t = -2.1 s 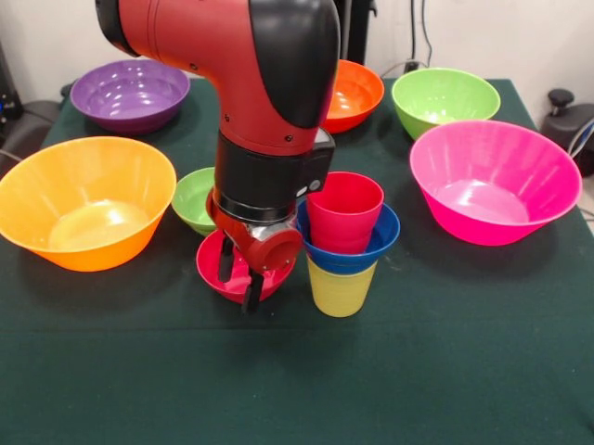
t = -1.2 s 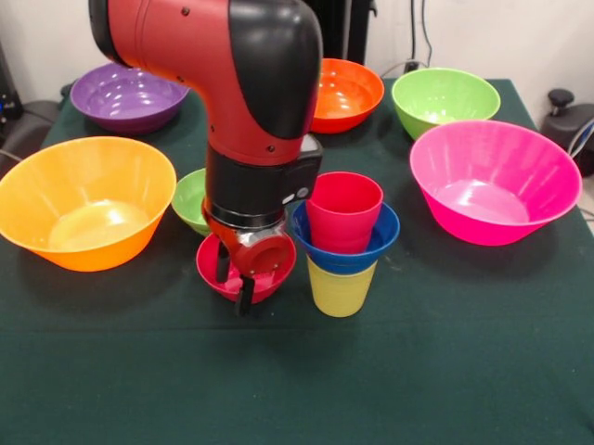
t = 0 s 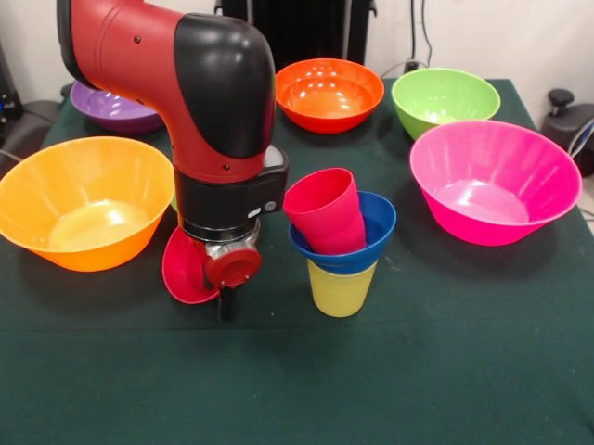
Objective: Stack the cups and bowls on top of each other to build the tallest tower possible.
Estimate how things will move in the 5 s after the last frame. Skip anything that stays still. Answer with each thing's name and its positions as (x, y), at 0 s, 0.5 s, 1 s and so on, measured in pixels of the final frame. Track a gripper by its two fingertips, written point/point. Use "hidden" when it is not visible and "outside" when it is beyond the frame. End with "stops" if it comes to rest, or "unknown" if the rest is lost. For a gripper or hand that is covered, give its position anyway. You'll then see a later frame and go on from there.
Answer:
small red bowl: (206, 262) (217, 257) (224, 260) (226, 261) (226, 261) (226, 261) (226, 261) (226, 261) (225, 257) (215, 247) (228, 244)
gripper: (220, 315)/(209, 291) (234, 313)/(222, 288) (254, 318)/(240, 291) (251, 321)/(237, 294) (225, 319)/(213, 292) (217, 316)/(206, 289) (220, 316)/(210, 289) (223, 316)/(212, 290) (223, 316)/(212, 290) (220, 280)/(220, 280) (238, 280)/(238, 280)

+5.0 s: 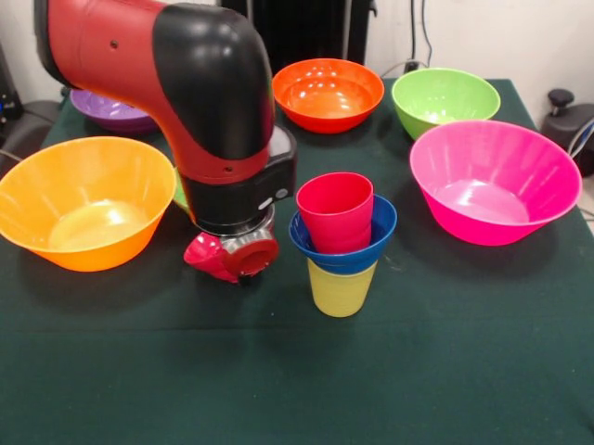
small red bowl: (228, 244) (236, 247) (212, 265) (160, 287) (151, 290) (160, 278) (123, 274) (33, 253) (23, 271) (104, 296) (173, 298)
gripper: (238, 280)/(238, 280) (255, 279)/(255, 279) (225, 300)/(225, 300) (168, 325)/(168, 325) (165, 328)/(165, 328) (187, 315)/(187, 315) (159, 312)/(159, 312) (54, 305)/(54, 305) (9, 323)/(9, 323) (110, 352)/(110, 352) (192, 359)/(192, 359)

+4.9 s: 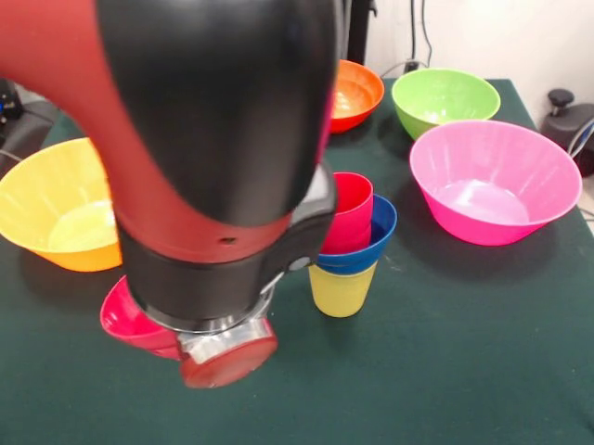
small red bowl: (170, 306) (186, 264) (225, 239) (294, 224) (348, 195) (364, 140) (368, 76) (313, 86) (274, 119) (275, 133) (295, 168)
gripper: (180, 361)/(180, 361) (205, 327)/(205, 327) (250, 301)/(250, 301) (323, 286)/(323, 286) (378, 266)/(378, 266) (394, 198)/(394, 198) (389, 132)/(389, 132) (341, 133)/(341, 133) (296, 165)/(296, 165) (294, 180)/(294, 180) (315, 216)/(315, 216)

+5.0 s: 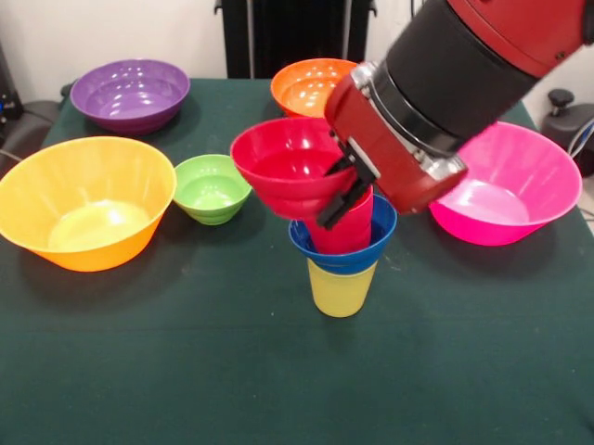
small red bowl: (295, 168) (316, 194) (322, 184) (351, 145) (383, 108) (381, 85) (357, 79) (334, 81) (329, 84) (323, 86) (323, 89)
gripper: (317, 218)/(317, 218) (337, 245)/(337, 245) (344, 238)/(344, 238) (372, 202)/(372, 202) (406, 155)/(406, 155) (403, 129)/(403, 129) (376, 120)/(376, 120) (354, 124)/(354, 124) (349, 128)/(349, 128) (342, 129)/(342, 129) (343, 131)/(343, 131)

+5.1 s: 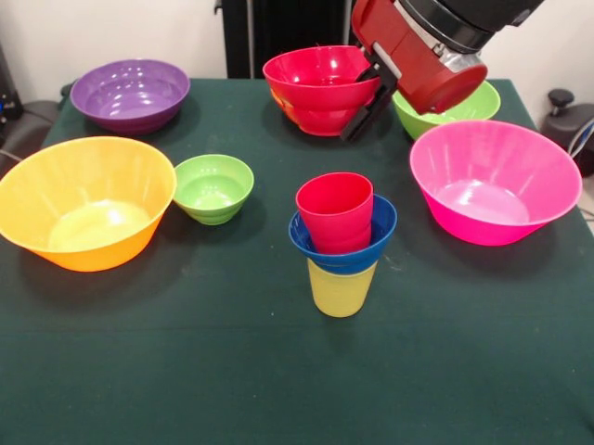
small red bowl: (323, 90) (319, 93) (315, 99) (308, 122) (303, 128) (304, 133) (307, 142) (308, 143) (313, 146) (318, 149) (330, 154)
gripper: (342, 132)/(342, 132) (339, 135)/(339, 135) (335, 143)/(335, 143) (328, 167)/(328, 167) (322, 173)/(322, 173) (322, 173)/(322, 173) (326, 186)/(326, 186) (327, 187)/(327, 187) (333, 190)/(333, 190) (337, 193)/(337, 193) (350, 198)/(350, 198)

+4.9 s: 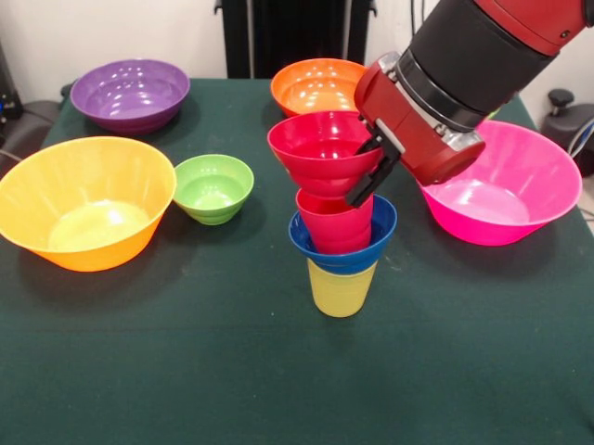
small red bowl: (327, 153) (343, 158) (352, 166) (349, 172) (353, 168) (356, 161) (343, 153) (323, 146) (317, 148) stops
gripper: (346, 197)/(346, 197) (367, 200)/(367, 200) (374, 210)/(374, 210) (372, 215)/(372, 215) (375, 208)/(375, 208) (384, 199)/(384, 199) (365, 190)/(365, 190) (342, 180)/(342, 180) (337, 181)/(337, 181) stops

